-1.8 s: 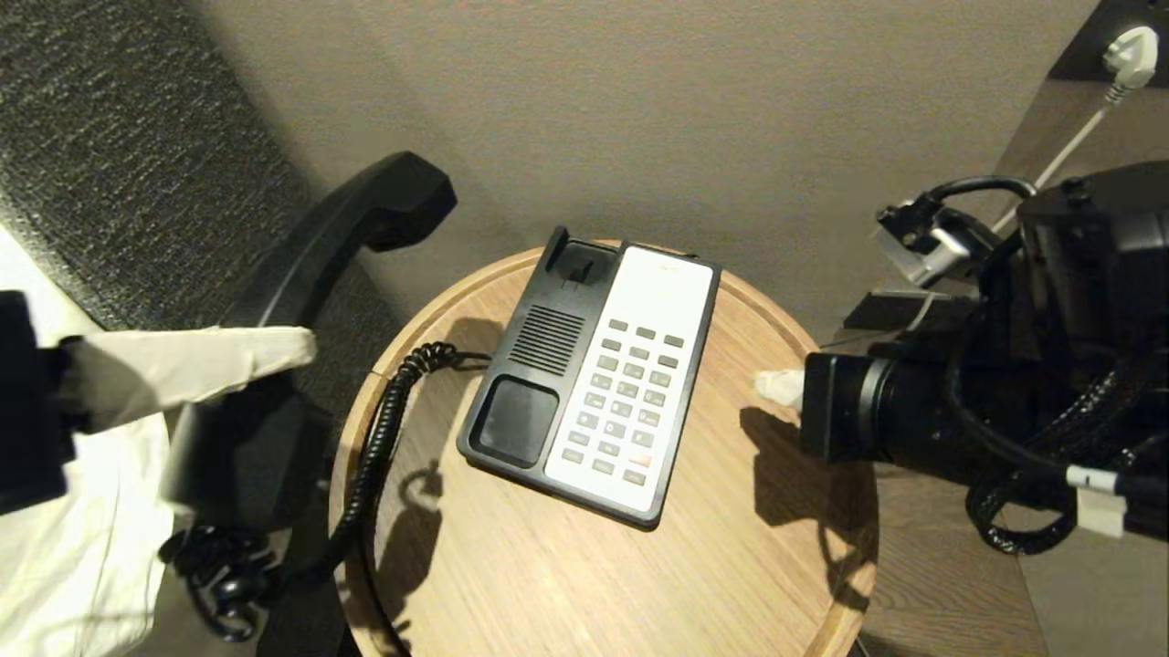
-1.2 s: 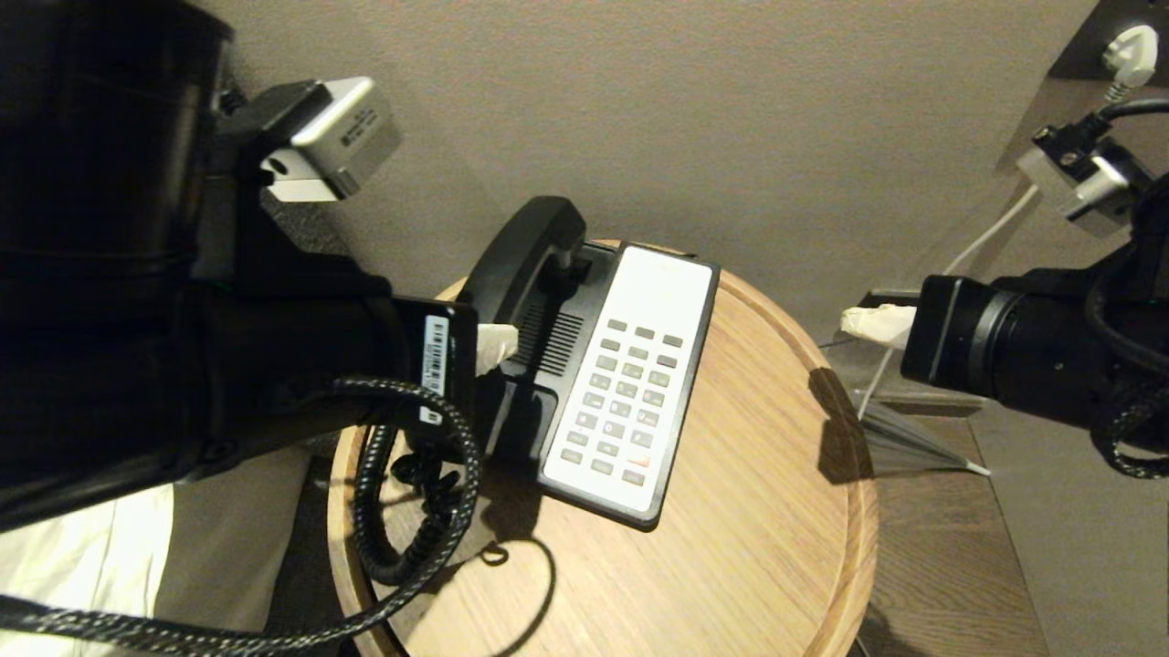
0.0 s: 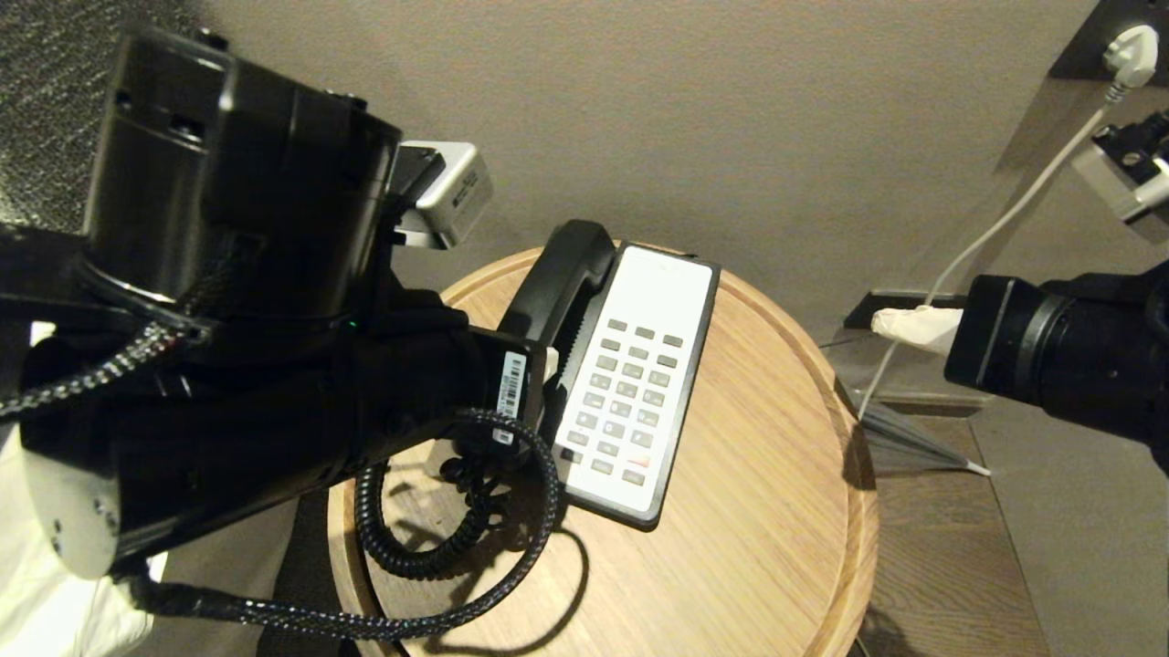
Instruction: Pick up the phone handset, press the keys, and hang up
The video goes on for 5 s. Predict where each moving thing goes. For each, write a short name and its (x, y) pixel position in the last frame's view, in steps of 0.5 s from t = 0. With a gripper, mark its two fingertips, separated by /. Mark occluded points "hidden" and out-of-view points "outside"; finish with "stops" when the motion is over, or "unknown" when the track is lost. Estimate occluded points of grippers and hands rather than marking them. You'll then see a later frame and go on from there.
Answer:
robot's left gripper: (497, 342)/(546, 355) (497, 361)/(545, 375) (503, 357)/(550, 371) (494, 365)/(540, 379) (506, 359)/(558, 374) (475, 340)/(572, 365) (399, 297)/(494, 310) (277, 246)/(281, 245) (180, 215)/(184, 213) (158, 209)/(162, 207) (153, 208)/(157, 206)
robot's right gripper: (878, 321)/(880, 322) (879, 320)/(881, 320) (884, 320)/(886, 321) (887, 318)/(889, 318) (889, 317)/(892, 317) (888, 319)/(891, 319) (832, 327)/(834, 328) (694, 398)/(696, 397) (639, 482)/(642, 481) stops

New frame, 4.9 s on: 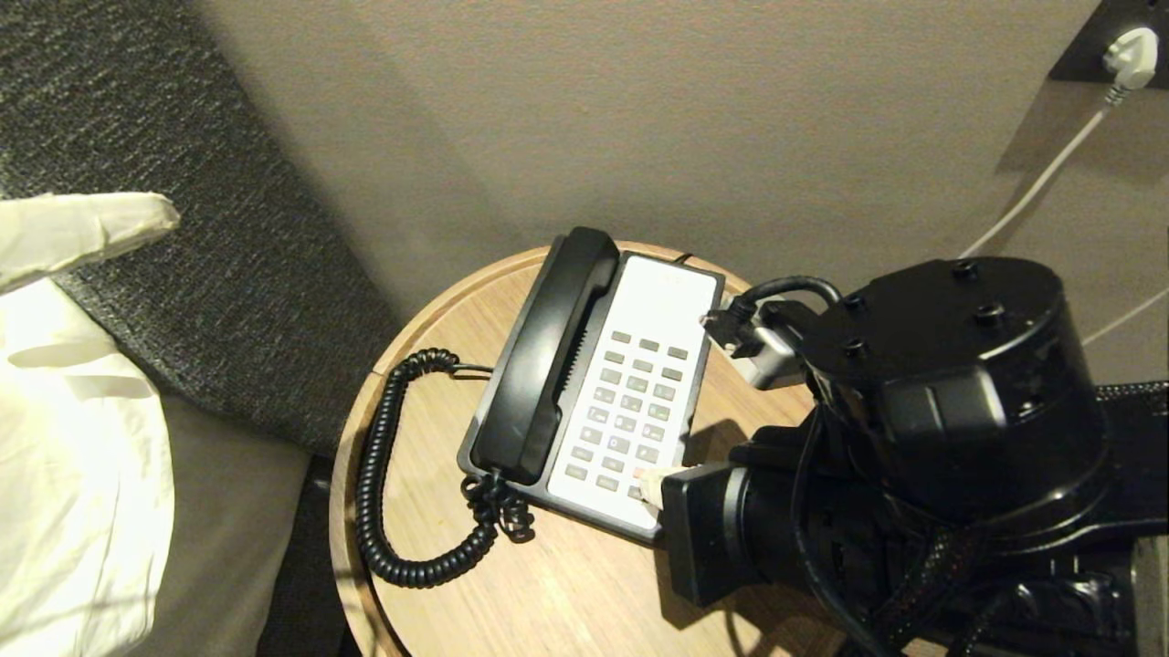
robot's left gripper: (153, 208)/(157, 206) (157, 218)/(160, 217) (157, 220)/(161, 218) (156, 228)/(160, 226) (155, 232)/(159, 230) (153, 234)/(157, 233) (141, 234)/(145, 232) (138, 243)/(141, 241) (134, 253)/(137, 251) (127, 252)/(131, 250) (126, 263)/(129, 261)
robot's right gripper: (647, 481)/(650, 480) (650, 484)/(652, 483) (648, 489)/(651, 488) (643, 490)/(646, 489) (637, 493)/(640, 492) (635, 495)/(637, 494) (631, 498)/(634, 498) (631, 497)/(634, 496) (632, 492)/(635, 491) (636, 482)/(639, 481) (640, 481)/(643, 480)

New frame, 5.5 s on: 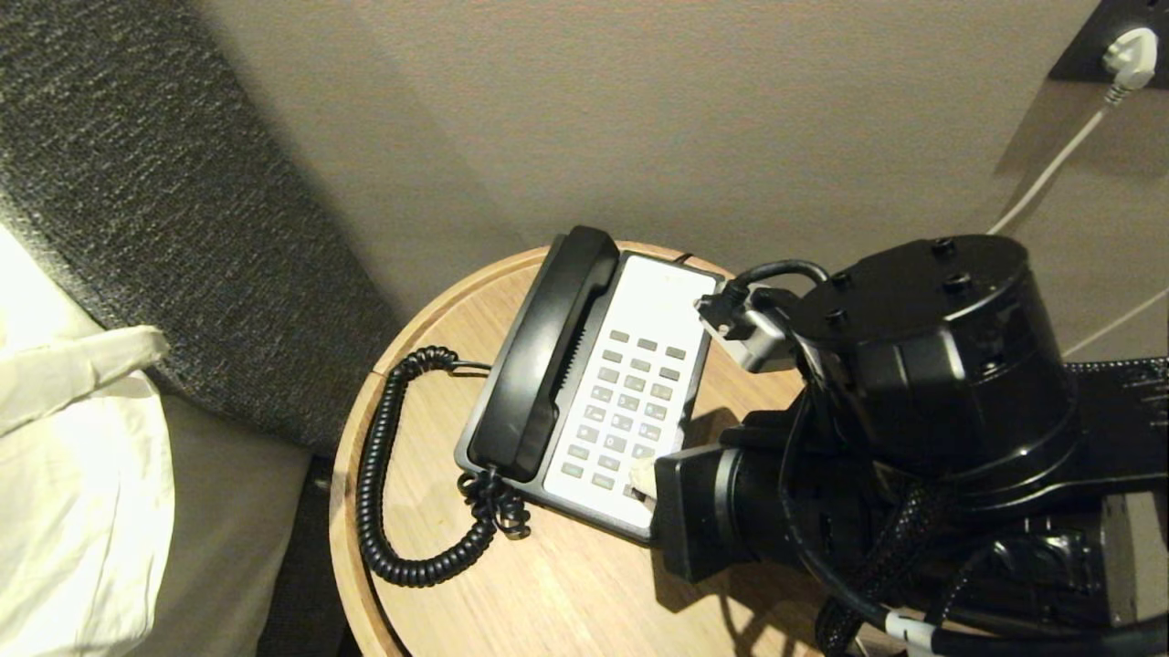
robot's left gripper: (144, 335)/(148, 334) (85, 411)/(89, 409) outside outside outside outside stops
robot's right gripper: (643, 468)/(645, 468) (657, 455)/(660, 455) (700, 421)/(703, 420) (731, 393)/(734, 393) (758, 372)/(760, 372) (772, 367)/(774, 367) (799, 366)/(801, 366) (879, 348)/(882, 348) (1130, 432)/(1132, 433) outside outside

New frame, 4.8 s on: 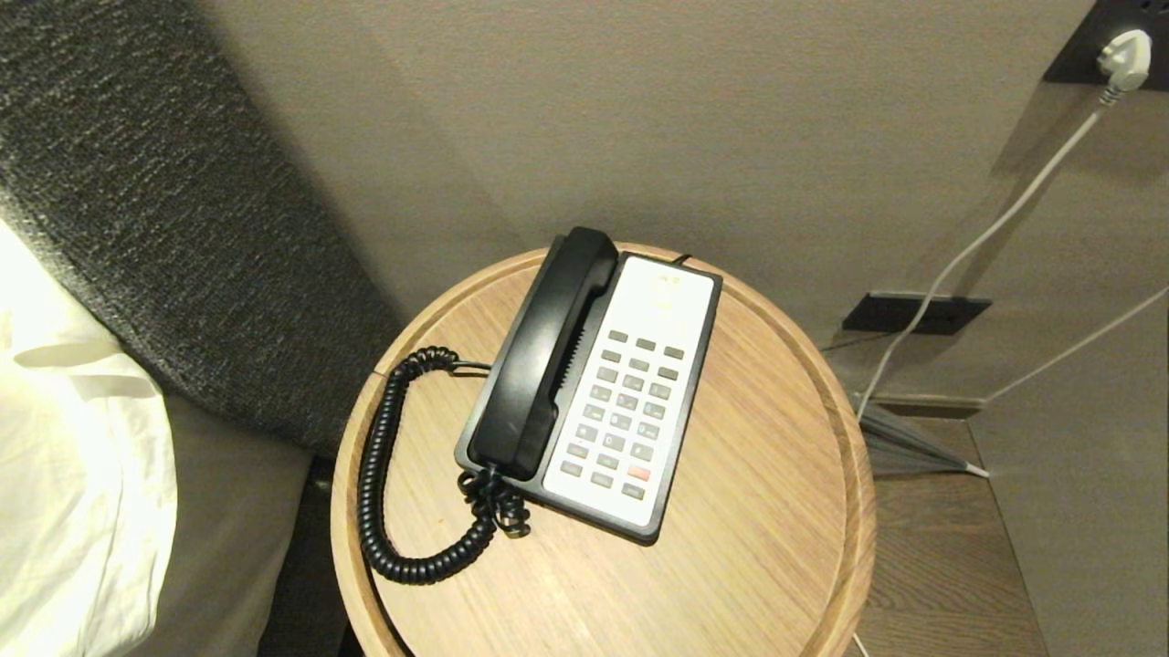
black phone handset: (543, 352) (543, 352) (543, 352) (543, 352) (543, 352) (543, 352) (544, 352) (547, 356) (551, 365) (555, 377) (558, 391)
phone base with white keypad: (592, 391) (592, 391) (592, 391) (592, 391) (592, 391) (592, 391) (591, 389) (590, 391) (590, 399) (590, 408) (590, 418)

